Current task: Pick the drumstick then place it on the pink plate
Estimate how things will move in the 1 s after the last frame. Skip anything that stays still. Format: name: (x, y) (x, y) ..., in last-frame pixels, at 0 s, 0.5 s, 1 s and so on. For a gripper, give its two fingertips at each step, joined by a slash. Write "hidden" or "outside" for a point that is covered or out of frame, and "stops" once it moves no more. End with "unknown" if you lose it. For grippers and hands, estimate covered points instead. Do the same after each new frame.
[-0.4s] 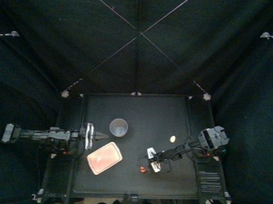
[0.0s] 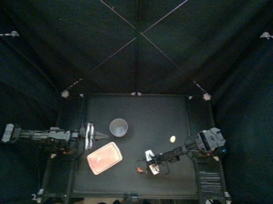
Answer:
orange toy drumstick: (142, 170) (140, 170) (134, 170)
right gripper: (140, 162)/(143, 172) (141, 164)/(143, 172) (134, 166)/(137, 174)

